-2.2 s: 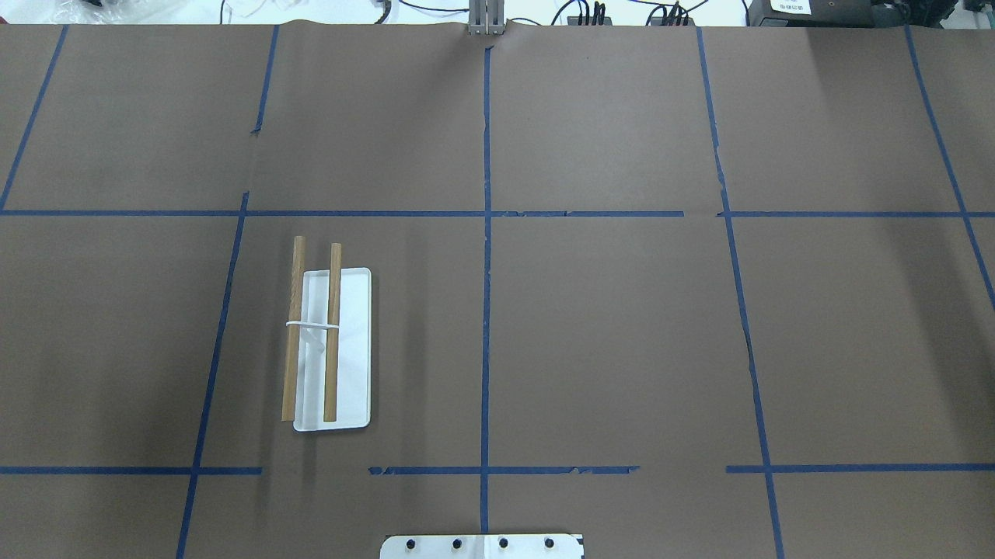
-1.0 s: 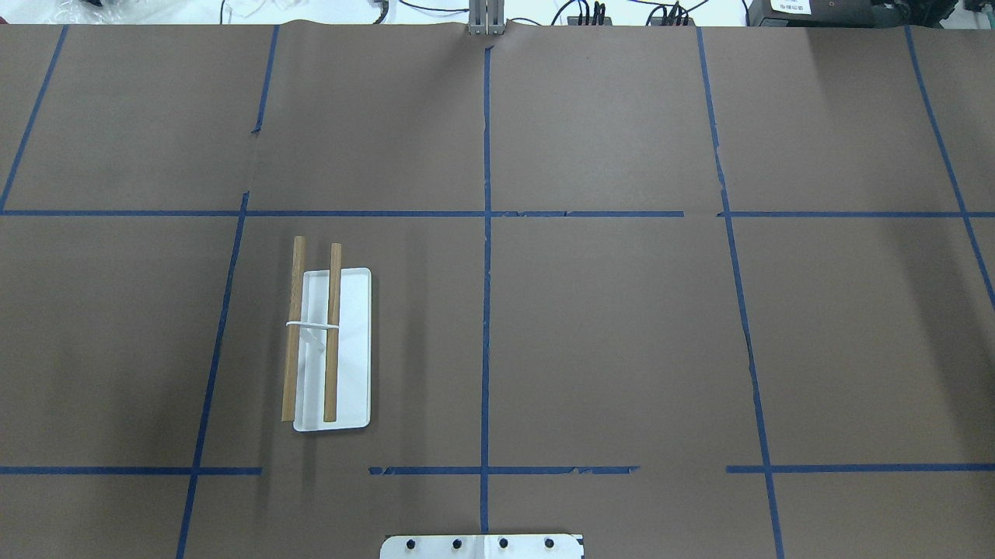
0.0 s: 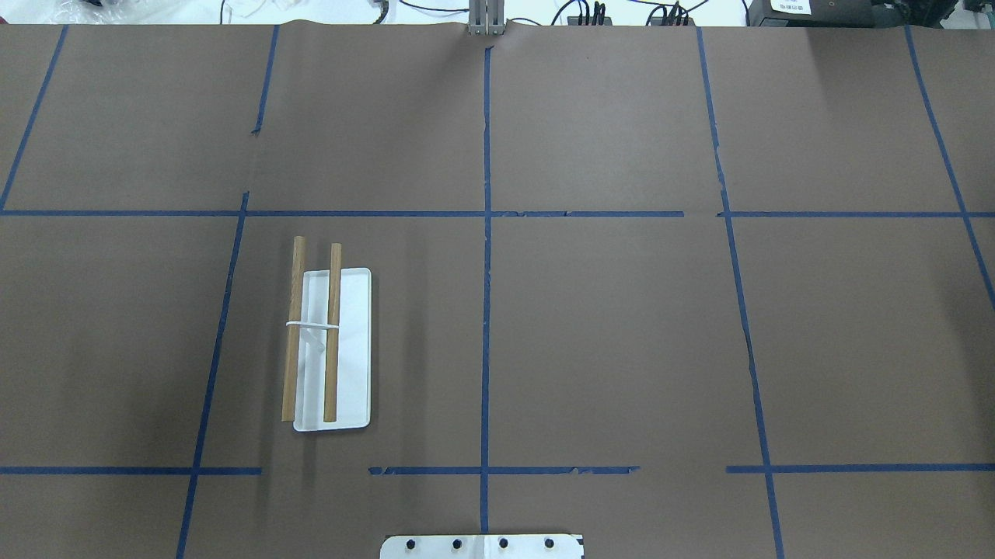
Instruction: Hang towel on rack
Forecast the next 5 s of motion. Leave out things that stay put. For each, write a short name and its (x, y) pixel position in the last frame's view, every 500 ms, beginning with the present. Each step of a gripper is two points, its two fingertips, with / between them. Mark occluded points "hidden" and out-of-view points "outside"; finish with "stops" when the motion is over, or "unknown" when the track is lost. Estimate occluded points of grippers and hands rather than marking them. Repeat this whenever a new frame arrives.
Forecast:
purple towel: hidden hidden hidden hidden hidden hidden (969, 275) (841, 240) (674, 221) (593, 272) (540, 301)
robot's left gripper: outside outside outside outside outside outside outside outside (61, 174)/(101, 155) (146, 178)/(185, 154) (278, 193)/(322, 156)
robot's right gripper: outside outside outside outside outside outside outside (932, 171)/(933, 171) (715, 174)/(716, 174) (606, 227)/(607, 228) (550, 257)/(551, 258)

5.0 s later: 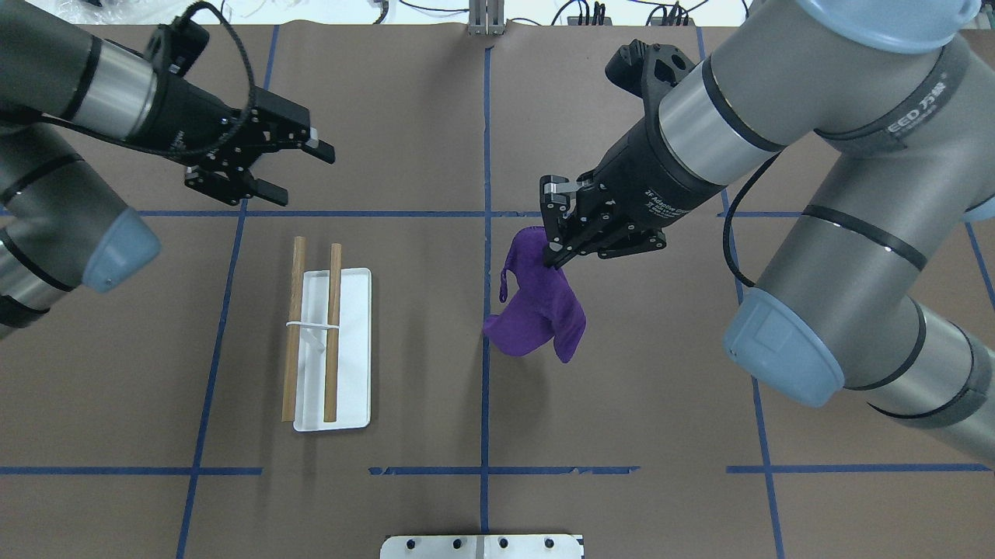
purple towel: (536, 303) (514, 309) (492, 315) (488, 315) (487, 315) (486, 321) (472, 302) (398, 323) (368, 327) (350, 327) (332, 326)
robot's left gripper: (288, 196)/(331, 159) (354, 225)/(395, 179) (429, 239)/(466, 191) (466, 247)/(500, 202) (480, 246)/(502, 217) (491, 234)/(492, 233) (472, 242)/(473, 241) (348, 286)/(348, 285) (195, 291)/(195, 290) (159, 290)/(160, 290) (145, 297)/(155, 286)
robot's right gripper: (547, 259)/(548, 259) (511, 267)/(512, 267) (493, 273)/(494, 274) (484, 274)/(485, 274) (483, 274)/(484, 274) (483, 273)/(484, 274) (499, 257)/(543, 268) (572, 215)/(638, 237) (600, 212)/(664, 233) (615, 210)/(677, 228) (630, 205)/(692, 224)

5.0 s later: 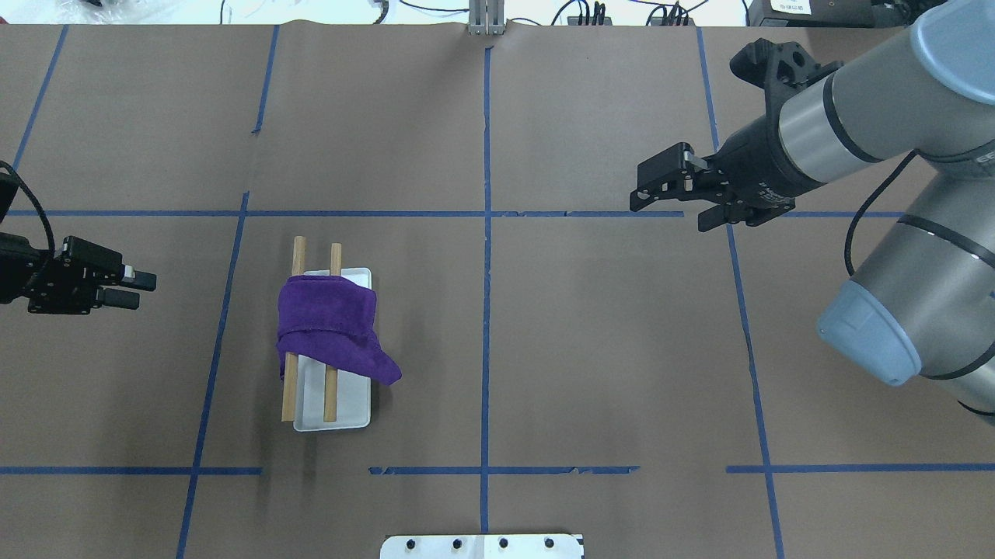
robot's left gripper: (142, 298)/(154, 285) (90, 292)/(116, 266) outside/(26, 265) outside outside outside outside outside outside stops
robot's right gripper: (633, 204)/(695, 223) (723, 188)/(784, 204) (859, 192)/(920, 191) (967, 192)/outside (993, 198)/outside outside outside outside outside outside outside

